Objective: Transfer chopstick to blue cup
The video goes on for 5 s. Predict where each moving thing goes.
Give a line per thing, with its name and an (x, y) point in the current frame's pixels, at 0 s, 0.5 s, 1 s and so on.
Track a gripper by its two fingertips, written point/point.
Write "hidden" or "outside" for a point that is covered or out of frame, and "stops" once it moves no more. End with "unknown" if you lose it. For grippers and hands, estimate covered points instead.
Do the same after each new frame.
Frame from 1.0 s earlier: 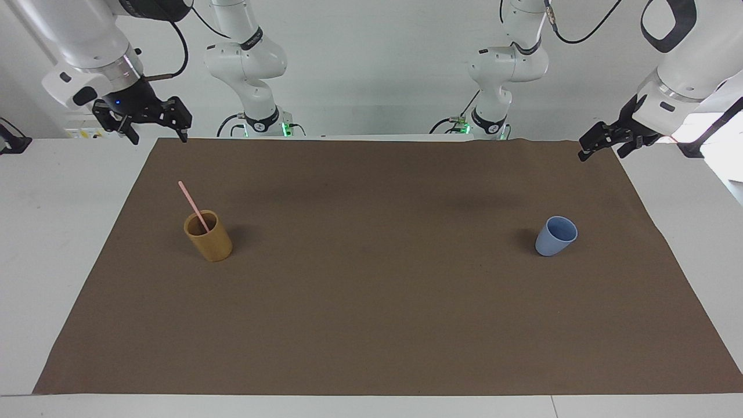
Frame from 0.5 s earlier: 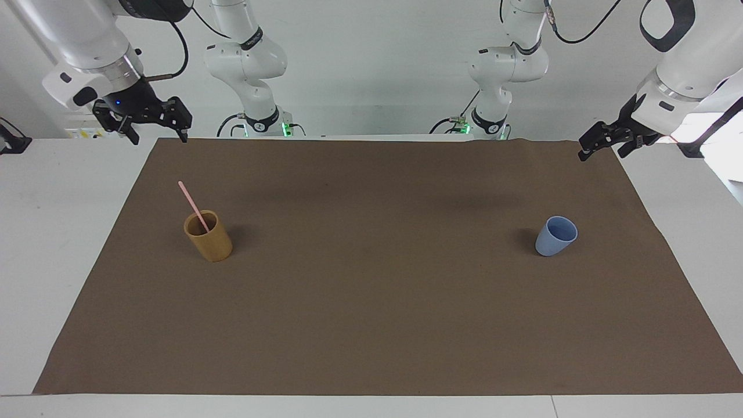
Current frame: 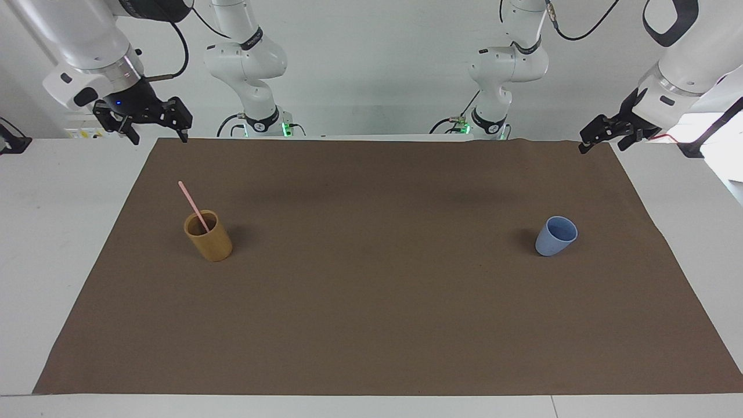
pink chopstick: (200, 217) (200, 217) (200, 217) (200, 217) (200, 217) (190, 207) (210, 170) (308, 164) (376, 185) (389, 197) (389, 202)
blue cup: (556, 236) (556, 236) (556, 236) (525, 231) (445, 218) (401, 220) (395, 223) stops
robot's left gripper: (585, 150)/(621, 147) (579, 202)/(611, 197) (565, 231)/(593, 226) (565, 231)/(571, 230) (449, 214)/(451, 214) (407, 212)/(408, 212) (400, 218)/(423, 212) (475, 201)/(505, 193) (597, 176)/(630, 170) (600, 170)/(636, 166) (602, 170)/(640, 168)
robot's right gripper: (139, 141)/(184, 139) (144, 152)/(189, 149) (173, 201)/(210, 192) (182, 205)/(206, 196) (189, 201)/(194, 199) (176, 192)/(179, 191) (182, 133)/(185, 132) (299, 130)/(303, 129) (391, 151)/(394, 151) (387, 164)/(390, 164) (379, 169)/(391, 170)

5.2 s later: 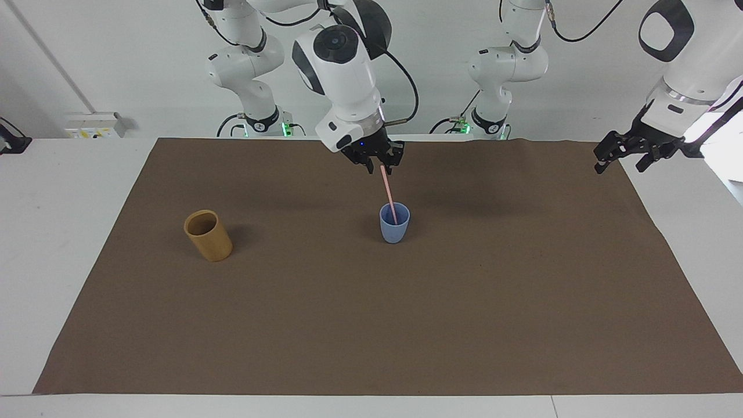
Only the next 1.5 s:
robot's right gripper: (359, 176)/(381, 177) (205, 179)/(247, 180) (139, 149)/(185, 148) (139, 142)/(185, 142)

